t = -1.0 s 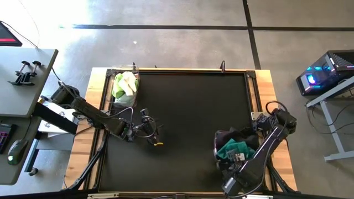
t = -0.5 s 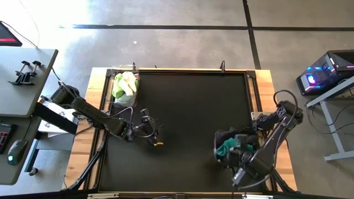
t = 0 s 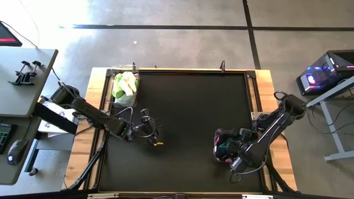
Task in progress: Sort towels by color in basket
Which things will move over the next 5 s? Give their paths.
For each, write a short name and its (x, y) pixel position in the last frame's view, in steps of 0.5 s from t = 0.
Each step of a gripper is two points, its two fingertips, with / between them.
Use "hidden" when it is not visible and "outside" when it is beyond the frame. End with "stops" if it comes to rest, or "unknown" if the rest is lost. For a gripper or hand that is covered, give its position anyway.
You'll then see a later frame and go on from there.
left gripper: (163, 126)/(157, 119) (163, 126)/(157, 119) (164, 127)/(158, 119) (164, 125)/(158, 119) (164, 124)/(160, 119) (163, 123)/(160, 119) (163, 122)/(161, 119) (162, 116)/(160, 113) (157, 108)/(156, 105) (138, 100)/(138, 98) (130, 100)/(129, 98)
right gripper: (225, 144)/(226, 143) (230, 144)/(232, 142) (231, 142)/(233, 139) (223, 148)/(225, 145) (230, 146)/(231, 144) (223, 143)/(223, 140) (216, 140)/(215, 137) (210, 131)/(209, 127) (208, 122)/(207, 118) (220, 123)/(219, 122) (222, 127)/(222, 126)

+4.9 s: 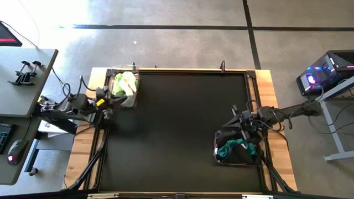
left gripper: (128, 98)/(127, 97) (137, 105)/(136, 104) (138, 107)/(137, 106) (139, 109)/(138, 108) stops
right gripper: (222, 127)/(222, 125) (223, 129)/(222, 128) (224, 129)/(223, 128) (225, 129)/(224, 128) (224, 127)/(223, 126) (222, 119)/(222, 118) (222, 111)/(222, 110) stops

